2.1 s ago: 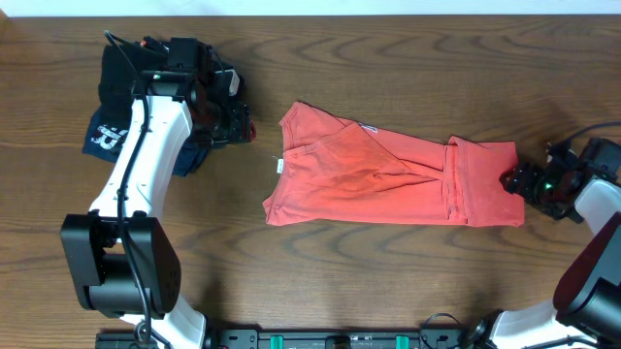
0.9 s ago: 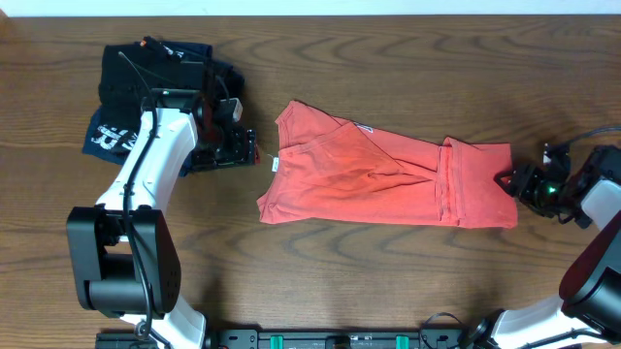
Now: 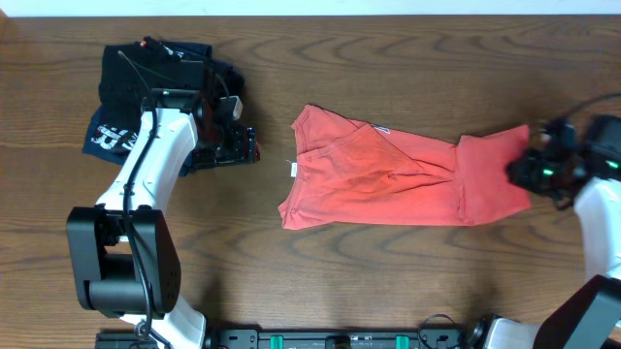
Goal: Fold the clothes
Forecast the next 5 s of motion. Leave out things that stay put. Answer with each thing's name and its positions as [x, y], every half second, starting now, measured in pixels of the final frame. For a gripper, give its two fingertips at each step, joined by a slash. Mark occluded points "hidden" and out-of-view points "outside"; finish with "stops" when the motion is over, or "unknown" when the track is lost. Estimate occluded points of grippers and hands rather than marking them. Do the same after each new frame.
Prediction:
red t-shirt: [398, 178] [376, 178] [369, 178] [369, 179] [364, 179] [355, 178] [356, 178] [363, 182] [337, 195] [312, 187] [311, 183]
robot's left gripper: [228, 159]/[259, 157] [228, 159]/[259, 157] [228, 159]/[259, 157] [228, 159]/[259, 156] [232, 161]/[264, 158] [256, 170]/[292, 168] [276, 169]/[311, 168] [305, 174]/[315, 173] [275, 197]/[276, 197] [284, 145]/[285, 145] [340, 175]/[351, 180]
robot's right gripper: [506, 168]/[506, 168] [450, 162]/[451, 162] [411, 158]/[432, 159] [441, 134]/[441, 134] [405, 152]/[407, 152] [418, 147]/[430, 152] [429, 174]/[433, 174] [428, 182]/[429, 182] [429, 182]/[429, 182] [435, 161]/[436, 161] [434, 160]/[436, 160]

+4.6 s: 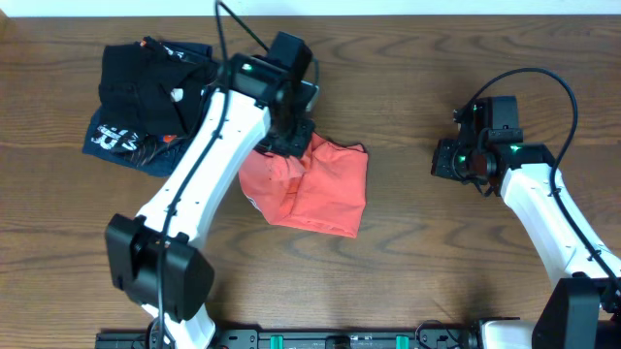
red t-shirt: [308, 184] [312, 183] [315, 182] [314, 181] [315, 181] [319, 179] [321, 177] [321, 177] [321, 177] [334, 181] [347, 185]
robot's left gripper: [291, 148]/[292, 148] [346, 184]/[365, 194] [292, 157]/[334, 176] [206, 138]/[254, 143] [205, 139]/[254, 144] [205, 140]/[254, 145] [204, 140]/[256, 145] [204, 137]/[257, 141] stops
robot's right gripper: [435, 161]/[436, 161] [434, 160]/[437, 161] [405, 146]/[418, 146] [319, 177]/[339, 161] [351, 138]/[351, 138] [391, 141]/[408, 140] [356, 154]/[364, 151] [330, 193]/[350, 185] [337, 197]/[337, 197] [393, 192]/[396, 192] [389, 200]/[413, 200]

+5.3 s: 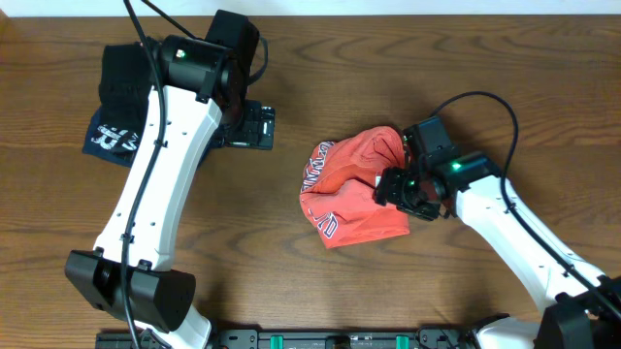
red t-shirt: [356, 187] [355, 187] [369, 190] [387, 200] [389, 202] [389, 202] [389, 200] [388, 198] [393, 196] [400, 193] [403, 196]
robot's left gripper: [205, 135]/[258, 139] [205, 135]/[258, 139] [205, 134]/[258, 139] [214, 131]/[265, 137] [304, 134]/[341, 158] [362, 169]/[383, 194] [372, 154]/[372, 155] [368, 155]/[369, 156] [369, 153]/[370, 154] [376, 125]/[386, 133] [361, 140]/[383, 157]
robot's right gripper: [374, 195]/[401, 206] [357, 190]/[373, 197] [404, 209]/[404, 209] [426, 204]/[439, 209] [413, 194]/[435, 207] [429, 218]/[429, 218] [449, 214]/[461, 220] [404, 189]/[424, 200] [424, 206]/[424, 206] [473, 206]/[473, 206] [472, 192]/[485, 200]

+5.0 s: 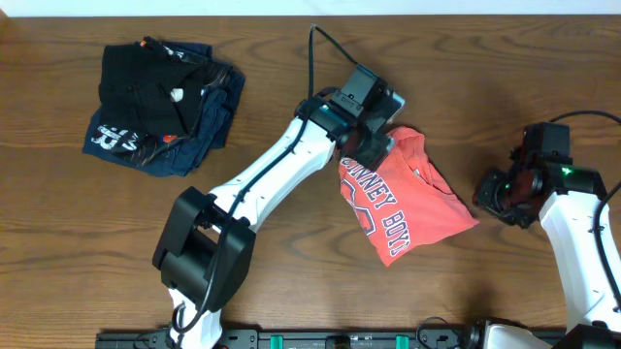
red t-shirt: [403, 196] [404, 196] [405, 196] [416, 196] [425, 197] [427, 198] [421, 195] [423, 196] [425, 197] [410, 188] [384, 171]
robot's left gripper: [364, 137]/[386, 154] [337, 165]/[365, 183] [325, 161]/[356, 180] [325, 160]/[357, 180] [353, 148]/[380, 169] [376, 159]/[387, 170] [369, 161]/[370, 162] [313, 143]/[331, 148] [341, 184]/[369, 189] [382, 196]/[398, 201] [353, 148]/[358, 148]
robot's right gripper: [473, 196]/[486, 204] [427, 176]/[446, 181] [442, 191]/[442, 191] [469, 192]/[492, 199] [448, 200]/[454, 201] [455, 221]/[455, 221] [456, 220]/[457, 221] [449, 217]/[459, 222] [447, 201]/[447, 201] [444, 215]/[444, 215] [424, 224]/[424, 224]

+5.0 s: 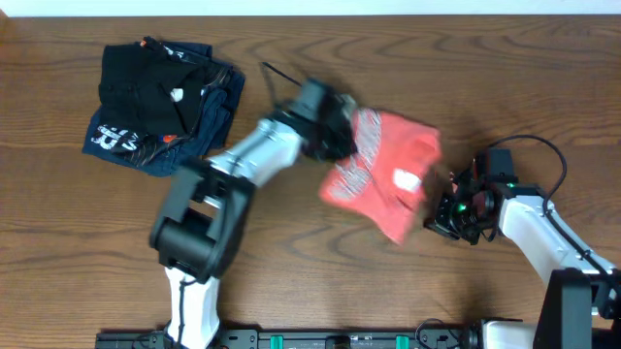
red t-shirt: [384, 171] [364, 150] [365, 150] [371, 157] [376, 164] [382, 171] [386, 173] [396, 181] [326, 135] [193, 47] [160, 79]
robot's left gripper: [353, 148]/[358, 148] [330, 157]/[352, 155] [323, 186]/[338, 190] [283, 178]/[304, 180] [290, 167]/[319, 166] [304, 177]/[335, 176] [344, 171]/[375, 165] [379, 189]/[381, 189] [319, 114]/[321, 114] [154, 49]/[156, 47] [160, 115]/[170, 95]
robot's right gripper: [424, 224]/[424, 224] [418, 146]/[418, 146] [388, 122]/[388, 122] [404, 167]/[404, 167] [414, 177]/[414, 177] [417, 175]/[417, 175] [416, 172]/[416, 172] [417, 174]/[417, 174] [446, 164]/[446, 164] [446, 161]/[446, 161] [444, 171]/[444, 171]

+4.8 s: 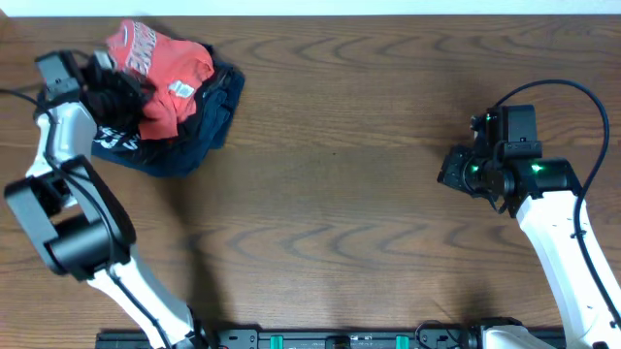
robot's left gripper: [157, 101]/[160, 95] [159, 141]/[176, 111] [135, 139]/[189, 147] [137, 157]/[200, 179] [137, 157]/[199, 179] [137, 157]/[199, 179] [137, 157]/[199, 179] [137, 157]/[199, 179] [137, 157]/[199, 179] [141, 160]/[204, 184] [143, 157]/[212, 185]
robot's right gripper: [444, 171]/[444, 171] [441, 164]/[444, 165] [420, 127]/[450, 121] [424, 145]/[471, 137] [420, 165]/[466, 154] [431, 209]/[486, 177] [419, 226]/[467, 199] [417, 221]/[464, 196] stops

